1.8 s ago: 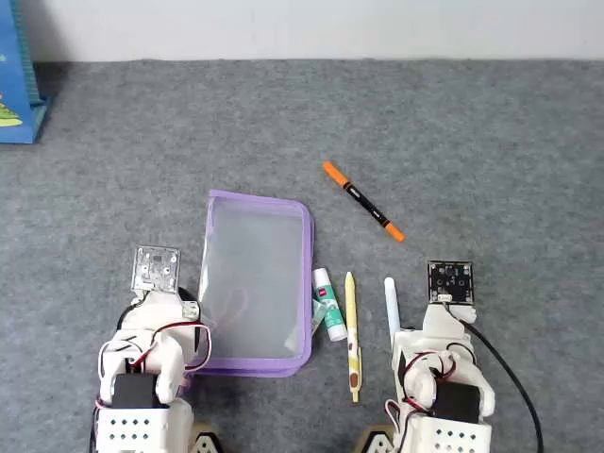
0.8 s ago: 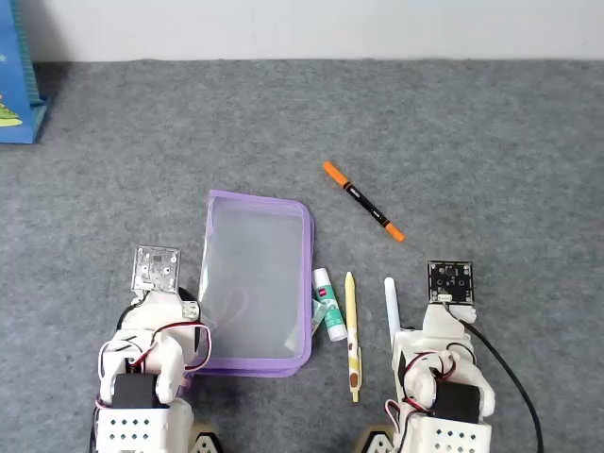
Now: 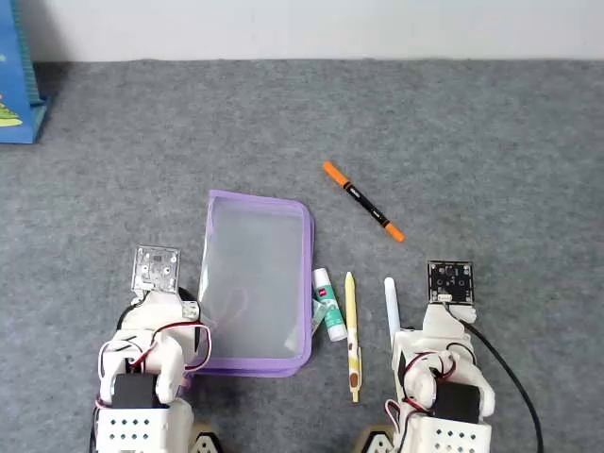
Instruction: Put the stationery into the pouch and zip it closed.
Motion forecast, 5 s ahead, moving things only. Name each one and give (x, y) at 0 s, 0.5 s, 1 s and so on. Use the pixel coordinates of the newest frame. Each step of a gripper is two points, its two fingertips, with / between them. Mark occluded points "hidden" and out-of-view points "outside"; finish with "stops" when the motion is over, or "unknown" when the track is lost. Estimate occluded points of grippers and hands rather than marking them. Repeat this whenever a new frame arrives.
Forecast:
purple mesh zipper pouch: (255, 283) (255, 283) (255, 283) (255, 283) (255, 283) (267, 280) (321, 249) (322, 246) (322, 245) (320, 242) (316, 232)
slim eraser with barcode: (306, 326) (306, 326) (306, 326) (306, 326) (306, 326) (306, 326) (309, 326) (309, 326) (309, 326) (304, 325) (290, 320)
left gripper: (170, 294)/(180, 291) (137, 288)/(148, 284) (113, 301)/(124, 298) (124, 308)/(136, 308) (146, 288)/(164, 298) (206, 281)/(214, 285) (269, 251)/(278, 257) (166, 258)/(204, 258) (126, 261)/(179, 260) stops
right gripper: (425, 330)/(435, 330) (421, 330)/(432, 330) (429, 329)/(439, 329) (436, 321)/(447, 323) (436, 317)/(447, 319) (426, 310)/(443, 310) (425, 310)/(455, 304) (381, 314)/(413, 301) (351, 318)/(382, 300) (336, 317)/(356, 303) (322, 307)/(334, 297)

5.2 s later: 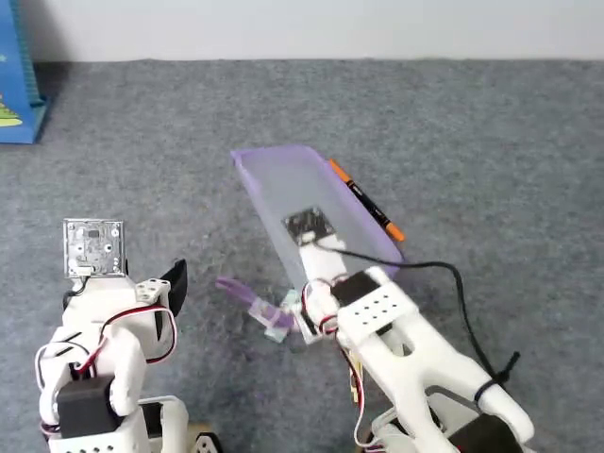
purple mesh zipper pouch: (314, 226) (322, 191) (320, 183) (294, 206) (283, 225) stops
left gripper: (126, 260)/(183, 260) (126, 260)/(183, 260) (126, 260)/(183, 260) (126, 260)/(183, 261) (123, 262)/(177, 262) (106, 268)/(154, 264) (107, 271)/(151, 268) stops
right gripper: (316, 300)/(327, 293) (341, 238)/(351, 231) (351, 224)/(359, 217) (331, 260)/(339, 251) (312, 291)/(323, 279) (319, 317)/(335, 294) (313, 350)/(328, 325) (317, 359)/(331, 335) (320, 366)/(331, 349) (337, 363)/(343, 354) (377, 348)/(382, 338)

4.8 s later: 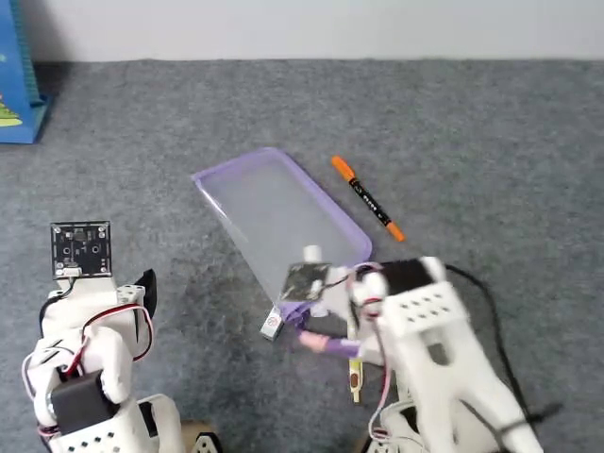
yellow pen: (353, 337) (353, 337) (353, 337) (353, 337) (353, 337) (344, 339) (339, 340) stops
left gripper: (107, 271)/(151, 270) (108, 272)/(152, 272) (110, 273)/(154, 274) (112, 275)/(156, 277) (113, 277)/(157, 279) (113, 277)/(157, 279) (113, 277)/(157, 279) (147, 273)/(202, 290) (189, 268)/(255, 299) (211, 266)/(271, 295) (232, 263)/(288, 292)
right gripper: (362, 355)/(368, 345) (399, 337)/(404, 327) (373, 328)/(384, 311) (341, 335)/(355, 314) (338, 341)/(352, 320) (329, 339)/(338, 324) (326, 329)/(332, 319) (334, 310)/(341, 301) (338, 299)/(346, 289) (334, 303)/(342, 293) (330, 307)/(339, 297)

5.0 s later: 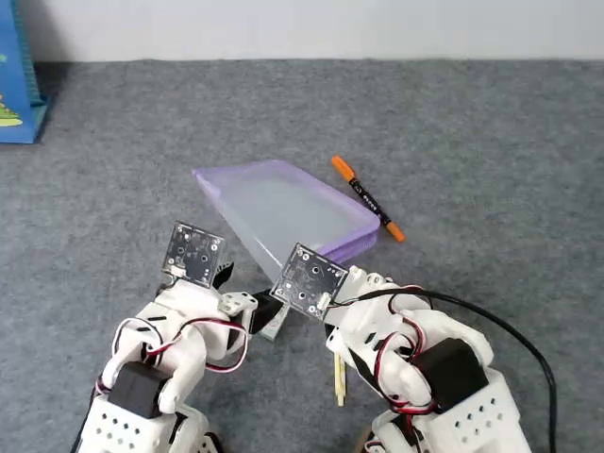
purple mesh zipper pouch: (286, 223) (295, 226) (304, 229) (306, 229) (305, 228) (302, 223) (295, 224) (297, 222) (298, 221) stops
orange and black marker: (368, 198) (405, 199) (443, 199) (450, 199) stops
left gripper: (232, 263)/(288, 292) (213, 260)/(247, 274) (194, 257)/(206, 257) (147, 256)/(156, 253) (99, 257)/(110, 254) (78, 263)/(91, 260) (78, 263)/(91, 260) (78, 263)/(91, 260) (78, 263)/(91, 260) (78, 263)/(91, 260) (86, 263)/(102, 259)
right gripper: (330, 307)/(339, 297) (332, 309)/(347, 294) (335, 312)/(355, 290) (308, 310)/(329, 284) (271, 307)/(291, 279) (230, 308)/(247, 283) (220, 314)/(235, 292) (234, 314)/(248, 296) (243, 314)/(253, 301) (243, 317)/(251, 307) (251, 316)/(258, 307)

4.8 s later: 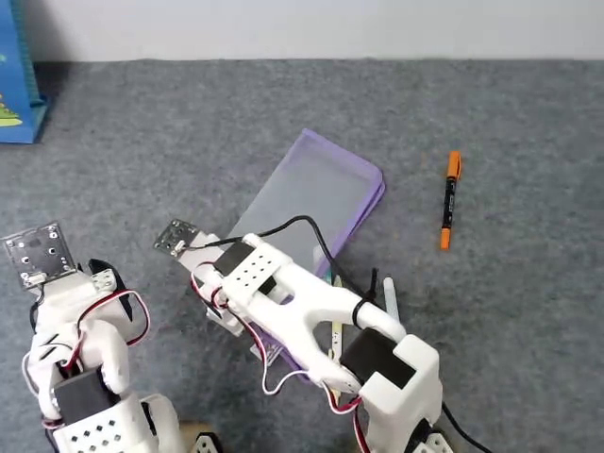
purple mesh zipper pouch: (298, 221) (309, 219) (319, 216) (328, 219) (334, 228) (335, 234) (335, 236) (334, 236) (334, 237) (330, 240) (315, 239)
left gripper: (78, 263)/(91, 260) (96, 262)/(119, 259) (115, 260)/(146, 258) (157, 260)/(205, 271) (215, 263)/(268, 290) (236, 266)/(285, 291) (234, 265)/(284, 289) (229, 265)/(279, 290) (235, 274)/(276, 304) (239, 276)/(274, 299) (233, 272)/(244, 277)
right gripper: (243, 318)/(249, 310) (264, 312)/(271, 304) (285, 306)/(292, 298) (301, 304)/(309, 296) (309, 310)/(317, 301) (309, 317)/(317, 308) (307, 320)/(314, 311) (307, 320)/(314, 311) (306, 322)/(313, 313) (303, 330)/(310, 321) (311, 330)/(319, 322)

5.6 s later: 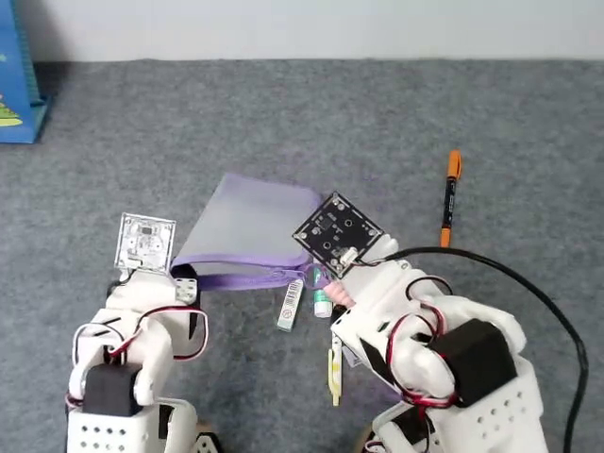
purple mesh zipper pouch: (252, 236) (228, 233) (204, 229) (199, 228) (199, 228) (199, 228) (199, 228) (206, 225) (215, 222) (214, 224) (212, 228)
white pen: hidden hidden (396, 342) (396, 342) (396, 342) hidden hidden hidden (283, 258) (252, 234) (229, 221)
left gripper: (176, 266)/(185, 264) (157, 267)/(167, 265) (139, 268)/(149, 265) (135, 268)/(145, 265) (135, 268)/(145, 265) (135, 268)/(145, 265) (135, 268)/(145, 265) (141, 251)/(151, 251) (149, 230)/(159, 233) stops
right gripper: (352, 311)/(360, 303) (391, 276)/(408, 269) (429, 240)/(457, 234) (407, 268)/(434, 262) (376, 303)/(399, 295) (369, 299)/(386, 291) (362, 294)/(374, 286) (324, 266)/(341, 256) (277, 231)/(303, 220) (253, 224)/(270, 207) (224, 216)/(240, 199)

